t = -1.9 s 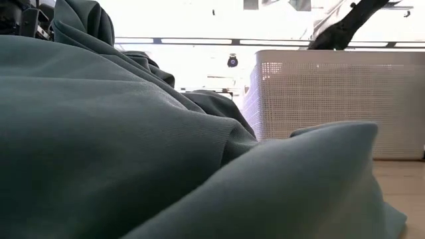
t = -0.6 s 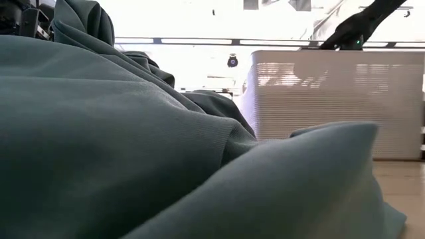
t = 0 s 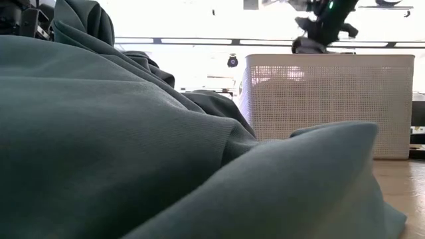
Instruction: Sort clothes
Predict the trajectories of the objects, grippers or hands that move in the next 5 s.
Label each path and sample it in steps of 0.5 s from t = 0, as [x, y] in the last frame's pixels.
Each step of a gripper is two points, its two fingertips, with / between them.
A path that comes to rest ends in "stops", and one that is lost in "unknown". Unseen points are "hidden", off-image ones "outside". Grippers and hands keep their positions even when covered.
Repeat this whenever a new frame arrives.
teal green garment: [166, 146] [166, 146] [166, 146] [166, 146] [166, 146] [166, 146] [158, 147] [163, 147] [154, 93] [245, 55] [313, 96]
right gripper: [298, 53]/[313, 58] [278, 8]/[284, 13] [276, 9]/[282, 11] [268, 7]/[273, 7] [192, 8]/[196, 11] [98, 27]/[106, 34] [129, 106]/[147, 114] [154, 103]/[159, 105] outside outside [296, 72]/[301, 72]

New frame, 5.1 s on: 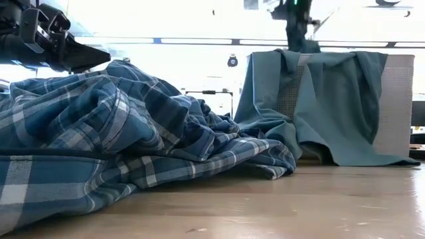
teal green garment: [317, 106] [319, 110] [319, 110] [319, 110] [319, 110] [319, 110] [310, 108] [290, 103] [276, 100] [270, 88] [284, 69]
right gripper: [296, 72]/[301, 72] [299, 126]/[304, 126] [282, 103]/[302, 104] outside outside [368, 71]/[384, 84] [342, 97]/[365, 123] [285, 89]/[294, 99] [255, 80]/[258, 85] [250, 49]/[252, 53] [272, 19]/[275, 22]

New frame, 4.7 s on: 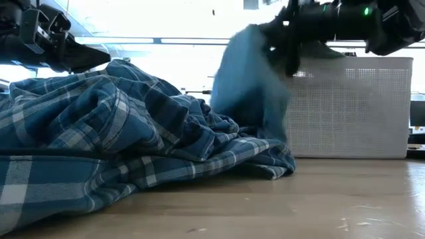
teal green garment: [269, 81] [294, 61] [312, 57] [318, 75] [320, 83] [317, 74] [316, 68] [324, 74] [320, 66] [325, 83] hidden
right gripper: [249, 31]/[251, 35] [288, 11]/[291, 13] [312, 23]/[317, 24] [316, 81]/[321, 82] [316, 99]/[321, 101] [308, 57]/[313, 58] [303, 30]/[308, 31] [303, 49]/[311, 49] [293, 23]/[308, 18] [295, 57]/[307, 60] [297, 76]/[311, 78]

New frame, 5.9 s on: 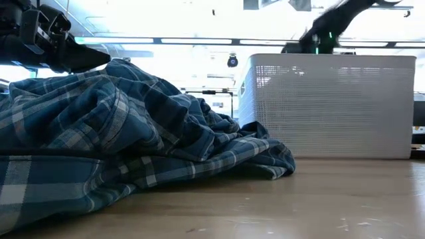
blue plaid shirt: [120, 141] [120, 141] [120, 141] [120, 141] [141, 139] [167, 137] [195, 80] [223, 23] [292, 30] [292, 72] hidden
right gripper: [302, 110]/[319, 112] [285, 31]/[292, 38] [258, 19]/[262, 19] [179, 21]/[182, 25] [183, 74]/[187, 78] [207, 141]/[214, 142] [216, 77]/[222, 77] [224, 13]/[230, 13] [291, 18]/[296, 19] [300, 96]/[306, 96] [303, 114]/[313, 114]

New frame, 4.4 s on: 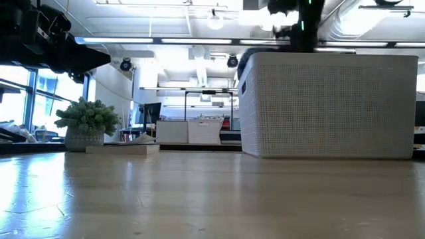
white perforated basket: [329, 106] [331, 106] [335, 104] [335, 104] [339, 103] stops
right gripper: [299, 90]/[304, 90] [305, 123]/[313, 123] [296, 76]/[311, 80] [278, 40]/[287, 44] [312, 113]/[325, 116] [300, 90]/[311, 95] [301, 84]/[310, 90] [320, 90]/[328, 95] [328, 45]/[334, 44] [346, 4]/[351, 1] [369, 0]/[375, 0]

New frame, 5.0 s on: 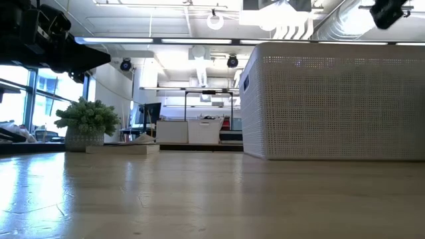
white perforated basket: [341, 102] [341, 102] [331, 106] [331, 106] [328, 106] stops
right gripper: [369, 0]/[375, 0] [361, 12]/[367, 13] [351, 29]/[355, 27] [356, 40]/[360, 37] [348, 47]/[351, 44] [345, 48]/[347, 46] stops

